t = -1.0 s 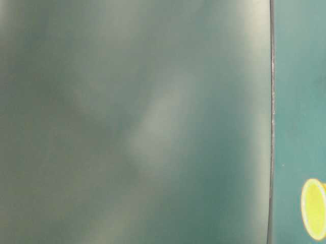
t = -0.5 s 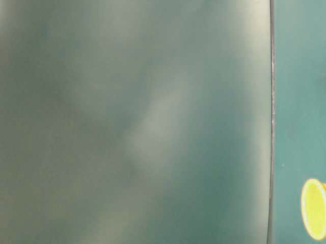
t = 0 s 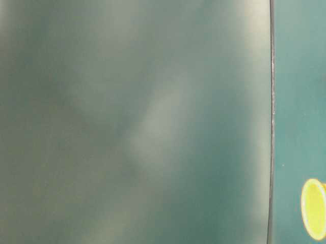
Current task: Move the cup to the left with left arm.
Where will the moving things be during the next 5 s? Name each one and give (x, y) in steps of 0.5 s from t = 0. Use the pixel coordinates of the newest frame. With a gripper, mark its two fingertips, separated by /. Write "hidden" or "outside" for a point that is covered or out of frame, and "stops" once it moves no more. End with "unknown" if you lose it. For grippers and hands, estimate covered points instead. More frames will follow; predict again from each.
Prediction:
yellow cup: (319, 209) (319, 209) (319, 209) (319, 205) (320, 195) (321, 190) (319, 202) (316, 225) hidden hidden hidden
black robot gripper: outside outside outside (317, 226)/(325, 236) (319, 197)/(325, 216) (319, 183)/(325, 205) (317, 196)/(325, 216) (313, 221)/(325, 240) outside outside outside

